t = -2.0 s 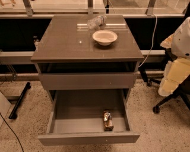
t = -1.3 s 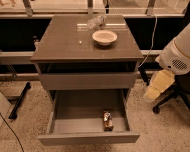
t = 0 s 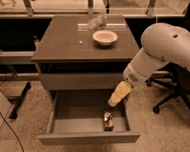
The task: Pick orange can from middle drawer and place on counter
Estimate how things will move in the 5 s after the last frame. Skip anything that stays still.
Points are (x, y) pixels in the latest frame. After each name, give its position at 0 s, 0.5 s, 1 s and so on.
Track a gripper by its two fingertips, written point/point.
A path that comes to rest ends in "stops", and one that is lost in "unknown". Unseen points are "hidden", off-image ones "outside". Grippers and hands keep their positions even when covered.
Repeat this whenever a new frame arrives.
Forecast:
robot gripper: (111, 104)/(126, 75) (104, 106)/(121, 80) (103, 106)/(121, 83) (101, 106)/(122, 89) (99, 107)/(124, 96) (99, 109)/(125, 102) (96, 110)/(123, 103) (94, 110)/(120, 106) (93, 112)/(119, 111) (94, 115)/(119, 115) (98, 119)/(118, 120)

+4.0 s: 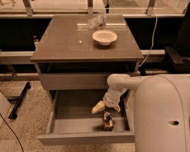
orange can: (108, 120) (108, 120) (108, 120) (108, 120) (108, 120) (109, 120) (110, 117) (111, 113) (110, 114) (109, 115) (108, 110)
robot gripper: (93, 112)/(119, 111) (94, 115)/(119, 115) (98, 119)/(118, 120) (102, 122)/(116, 123) (102, 122)/(116, 122) (103, 122)/(116, 122) (105, 119)/(117, 119) (106, 116)/(118, 115) (105, 117)/(118, 115) (104, 118)/(115, 114) (103, 115)/(113, 108)

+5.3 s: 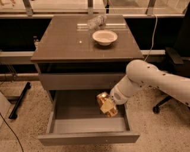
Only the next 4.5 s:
orange can: (107, 105) (103, 91) (101, 85) (98, 76) (92, 62) (86, 51) (80, 41) (79, 36) (81, 36) (83, 40)
robot gripper: (103, 111)/(112, 103) (98, 97)/(108, 89) (96, 91)/(106, 83) (93, 82)/(102, 73) (88, 69)/(97, 60) (83, 58)/(90, 49) (77, 48)/(83, 39) (76, 43)/(82, 35) (78, 42)/(85, 35) (80, 47)/(86, 39)

